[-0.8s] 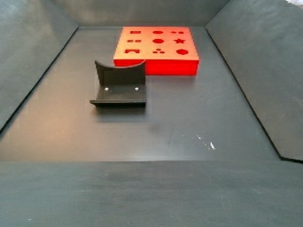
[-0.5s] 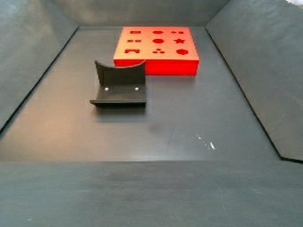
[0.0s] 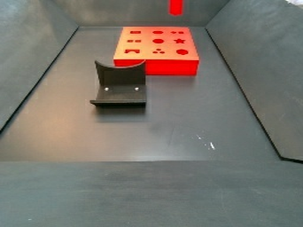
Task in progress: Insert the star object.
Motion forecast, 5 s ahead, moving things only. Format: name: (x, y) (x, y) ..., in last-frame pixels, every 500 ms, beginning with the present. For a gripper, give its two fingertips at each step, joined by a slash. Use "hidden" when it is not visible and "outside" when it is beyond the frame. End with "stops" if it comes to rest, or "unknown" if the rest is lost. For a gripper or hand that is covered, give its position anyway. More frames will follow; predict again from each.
red star-shaped peg: (176, 4) (177, 9) (178, 15) (179, 20) (179, 23) (180, 24) (181, 24) (178, 28) (179, 35) (178, 38) (178, 40)
robot gripper: outside (170, 2)/(186, 2) (171, 7)/(186, 7) (171, 13)/(187, 13) (172, 15)/(187, 16) (173, 16)/(188, 17) (174, 17)/(189, 18) (170, 20)/(185, 22) (172, 28)/(186, 29) (172, 31)/(185, 33) (171, 33)/(185, 35)

